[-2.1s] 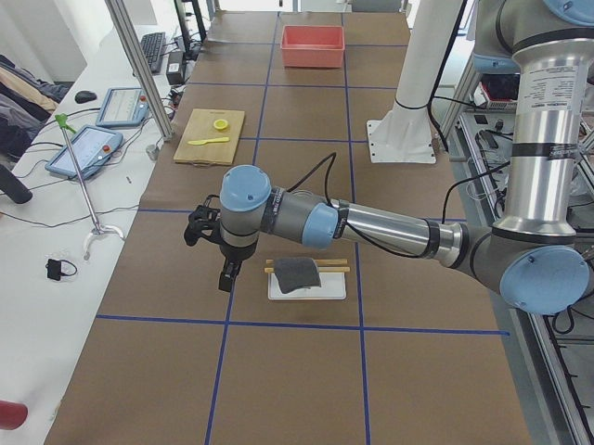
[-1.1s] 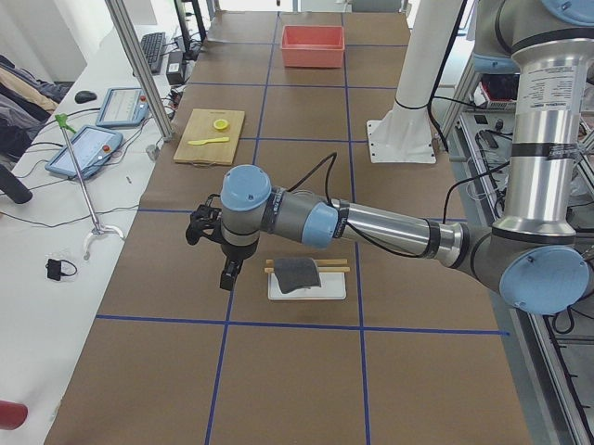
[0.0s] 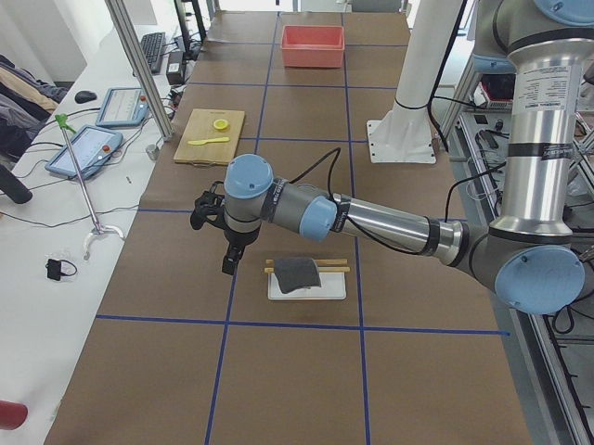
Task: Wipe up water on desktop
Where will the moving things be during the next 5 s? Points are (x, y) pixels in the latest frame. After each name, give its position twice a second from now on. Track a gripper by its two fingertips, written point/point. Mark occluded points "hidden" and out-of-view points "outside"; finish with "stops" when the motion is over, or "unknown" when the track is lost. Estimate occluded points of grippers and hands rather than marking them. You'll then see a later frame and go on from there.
dark grey cloth: (297, 274) (297, 274) (297, 274) (297, 274) (297, 274) (297, 275) (293, 264) (285, 239) (276, 213) (276, 181) (284, 140)
robot's left gripper: (232, 269)/(244, 240) (244, 264)/(252, 234) (275, 279)/(275, 250) (290, 281)/(288, 253) (296, 285)/(294, 258) (296, 277)/(295, 268) (295, 272)/(295, 268) (295, 260)/(295, 258) (288, 220)/(288, 219) (270, 155)/(269, 154) (283, 114)/(282, 114)
robot's right gripper: (279, 7)/(277, 1) (280, 7)/(278, 1) (281, 7)/(278, 2) (285, 11)/(281, 7) (284, 15)/(283, 11) (285, 16)/(283, 12) (284, 16)/(283, 12) (284, 17)/(283, 13) (279, 26)/(279, 22) (283, 55)/(283, 49) (305, 85)/(301, 80)

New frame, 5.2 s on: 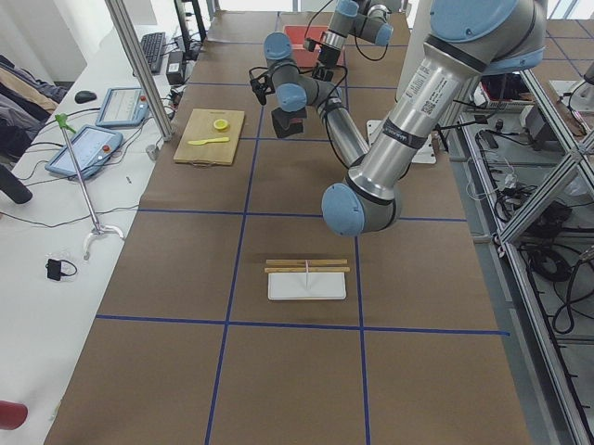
dark grey cloth: (288, 121) (296, 116) (302, 111) (307, 107) (311, 106) (313, 108) (314, 111) (314, 118) (314, 124) (313, 118) (312, 106)
robot's left gripper: (287, 108)/(287, 108) (296, 102)/(295, 102) (302, 96)/(301, 95) (308, 91)/(308, 90) (311, 90)/(310, 89) (311, 90)/(311, 90) (301, 99)/(292, 83) (273, 130)/(262, 107) (267, 146)/(258, 121) (262, 150)/(253, 126) (257, 153)/(249, 128)
robot's right gripper: (317, 96)/(311, 91) (320, 99)/(312, 92) (321, 101)/(313, 94) (322, 105)/(314, 97) (321, 105)/(316, 100) (320, 104)/(320, 103) (320, 106)/(320, 106) (326, 122)/(326, 121) (318, 133)/(318, 132) (316, 128)/(315, 127) (314, 103)/(314, 102)

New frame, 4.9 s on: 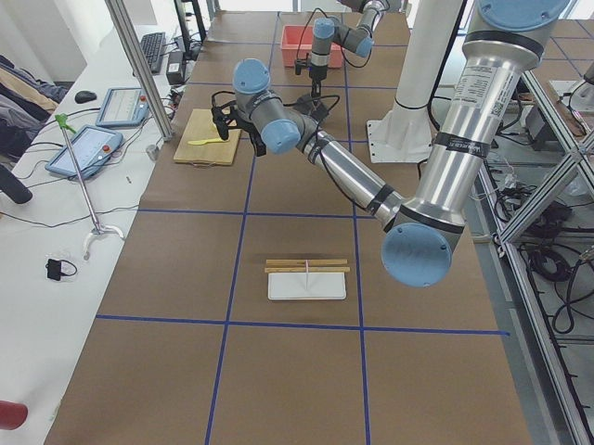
dark grey cloth: (312, 108) (308, 85) (306, 97) (303, 114) (305, 91) (305, 94) (304, 100) (304, 74) (304, 47) (304, 20) (305, 26)
robot's left gripper: (258, 153)/(249, 128) (254, 154)/(245, 129) (250, 157)/(241, 131) (248, 158)/(240, 132) (248, 158)/(239, 132) (248, 159)/(239, 133) (247, 163)/(238, 137) (246, 163)/(238, 137) (245, 163)/(236, 137) (236, 181)/(231, 154) (222, 250)/(229, 222)
robot's right gripper: (315, 105)/(315, 105) (312, 81)/(312, 81) (308, 96)/(308, 96) (307, 110)/(307, 109) (308, 87)/(308, 86) (309, 109)/(309, 108) (308, 100)/(308, 100) (307, 78)/(307, 78) (304, 40)/(304, 40) (307, 17)/(307, 16) (308, 17)/(308, 15)

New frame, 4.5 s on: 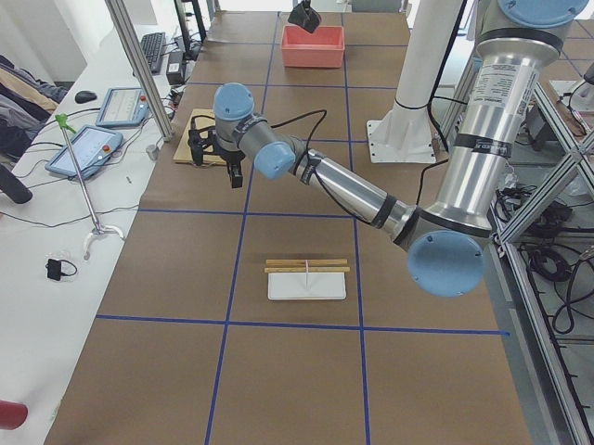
dark grey cloth: (304, 18) (305, 27) (305, 36) (305, 45) stops
robot's left gripper: (234, 185)/(230, 158) (222, 255)/(229, 228) (247, 287)/(255, 259) (272, 298)/(277, 267) (270, 303)/(276, 272) (257, 299)/(263, 269) (223, 293)/(230, 263) (220, 297)/(226, 266) (218, 298)/(224, 267) (213, 289)/(220, 258) (211, 284)/(220, 254)
robot's right gripper: (307, 16)/(307, 16) (308, 17)/(308, 15) (307, 18)/(303, 10) (304, 16)/(301, 7) (303, 12)/(301, 3) (300, 12)/(298, 2) (291, 12)/(291, 3) (294, 8)/(294, 1) (295, 8)/(295, 1) (290, 7)/outside (286, 6)/outside

